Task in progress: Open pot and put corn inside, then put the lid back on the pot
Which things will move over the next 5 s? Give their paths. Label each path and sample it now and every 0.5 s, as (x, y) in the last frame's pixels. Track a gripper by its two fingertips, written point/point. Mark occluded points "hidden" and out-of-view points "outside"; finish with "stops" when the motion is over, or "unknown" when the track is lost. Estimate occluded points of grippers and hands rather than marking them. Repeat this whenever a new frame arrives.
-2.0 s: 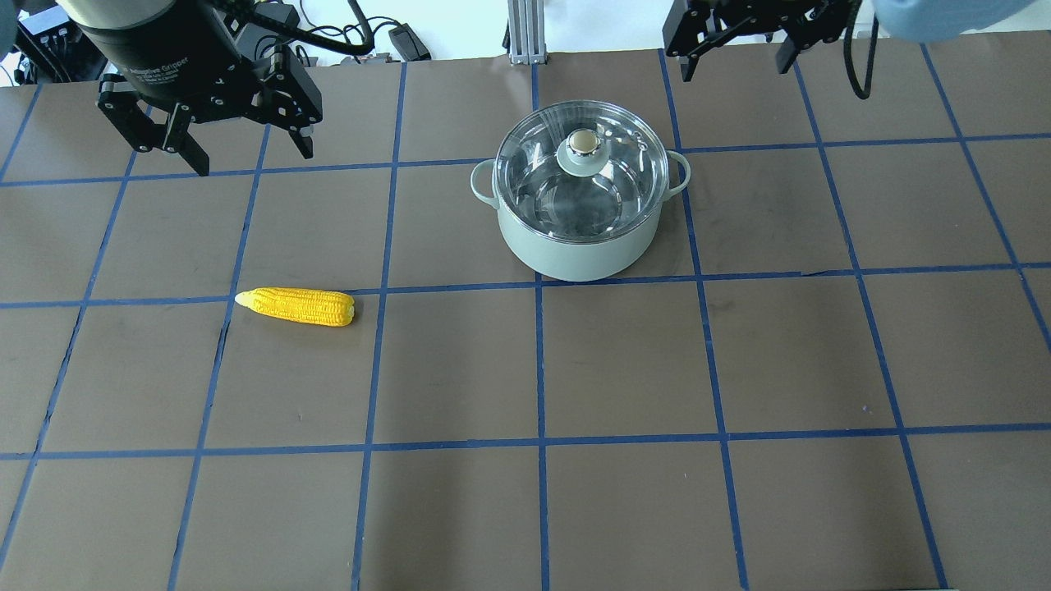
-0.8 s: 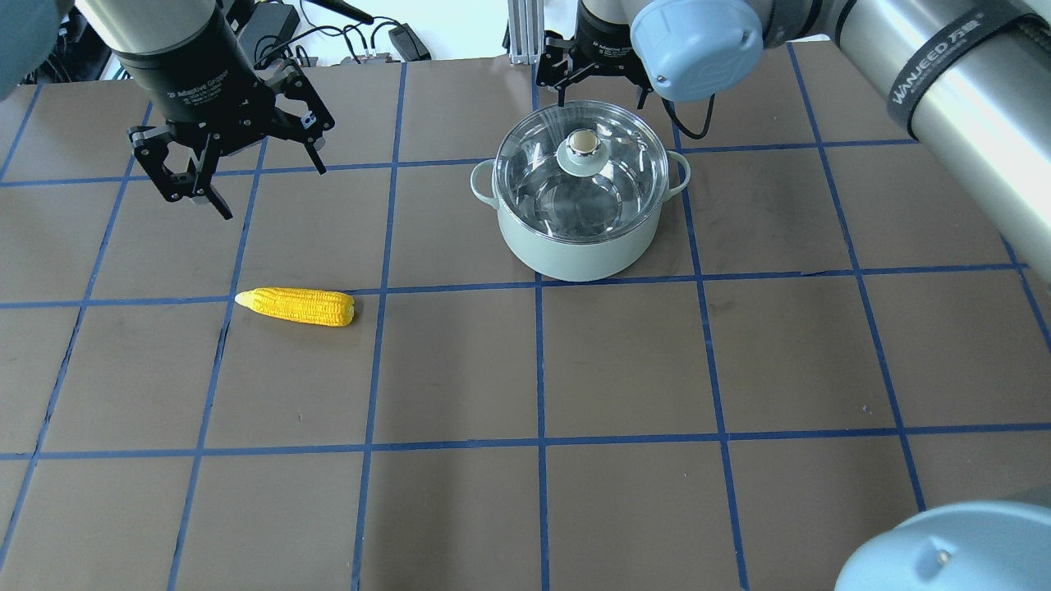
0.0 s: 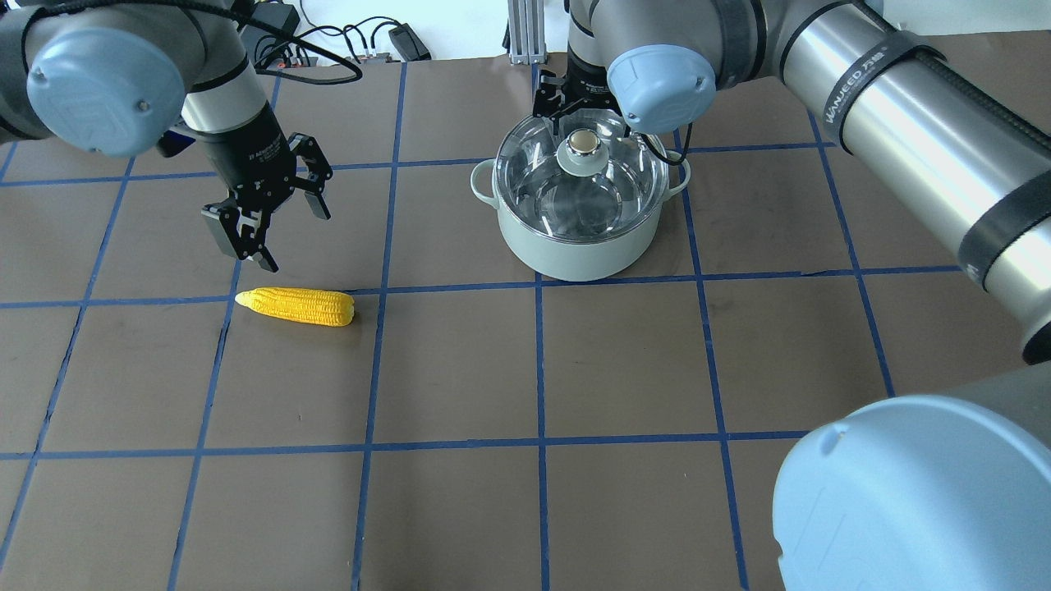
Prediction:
yellow corn cob: (297, 305) (297, 305) (297, 305) (297, 305) (297, 305) (288, 301) (274, 294) (289, 216) (357, 158) (443, 128) (509, 123)
glass pot lid: (581, 169) (581, 169) (582, 167) (603, 158) (659, 147) (692, 159) (712, 183) stops
robot's left gripper: (274, 265)/(322, 218) (278, 290)/(312, 240) (277, 306)/(301, 255) (286, 326)/(306, 279) (288, 327)/(307, 281) (295, 329)/(306, 306) (277, 310)/(285, 294) (280, 235)/(289, 218) (346, 154)/(351, 135) (440, 136)/(439, 116) (519, 137)/(516, 118)
robot's right gripper: (563, 128)/(628, 130) (560, 137)/(619, 141) (571, 142)/(603, 144) (574, 119)/(608, 121) (636, 93)/(677, 95) (691, 125)/(738, 128) (695, 138)/(743, 140) stops

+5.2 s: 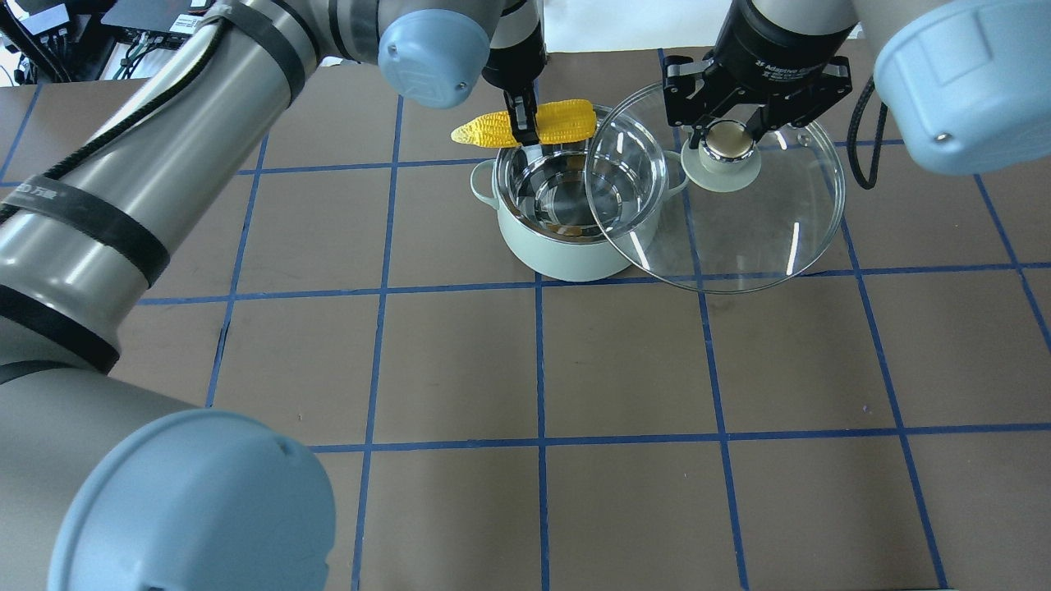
yellow corn cob: (527, 126) (568, 151) (577, 159) (579, 167) (581, 178) (583, 188) stops
glass pot lid: (714, 186) (719, 187) (734, 191) (745, 191) (750, 190) (752, 188) (731, 173) (660, 136) (596, 134) (590, 147) (585, 161)
robot's left gripper: (540, 145)/(538, 125) (575, 161)/(573, 142) (580, 174)/(578, 155) (585, 167)/(583, 144) (584, 175)/(579, 128) (567, 166)/(568, 113) (452, 129)/(467, 67) (280, 148)/(335, 89) (205, 156)/(298, 121) (192, 153)/(288, 138) (186, 152)/(280, 139)
robot's right gripper: (697, 140)/(745, 140) (698, 140)/(747, 140) (716, 148)/(765, 146) (730, 146)/(780, 143) (730, 146)/(780, 142) (730, 146)/(779, 142) (715, 135)/(764, 133) (634, 91)/(676, 90) (583, 104)/(618, 105) (571, 125)/(603, 126) (566, 138)/(598, 138)

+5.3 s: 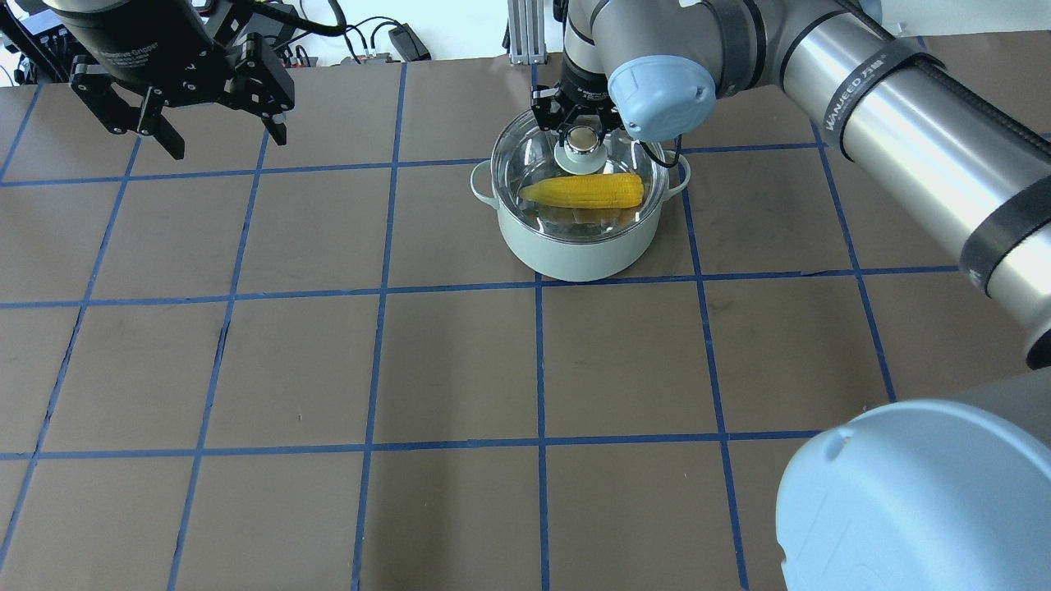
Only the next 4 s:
robot's right gripper: (569, 141)/(602, 140) (571, 145)/(603, 145) (569, 141)/(601, 141) (570, 141)/(600, 141) (559, 134)/(611, 135) (600, 86)/(673, 90) (717, 114)/(812, 124) (726, 146)/(823, 153) (725, 151)/(821, 157)

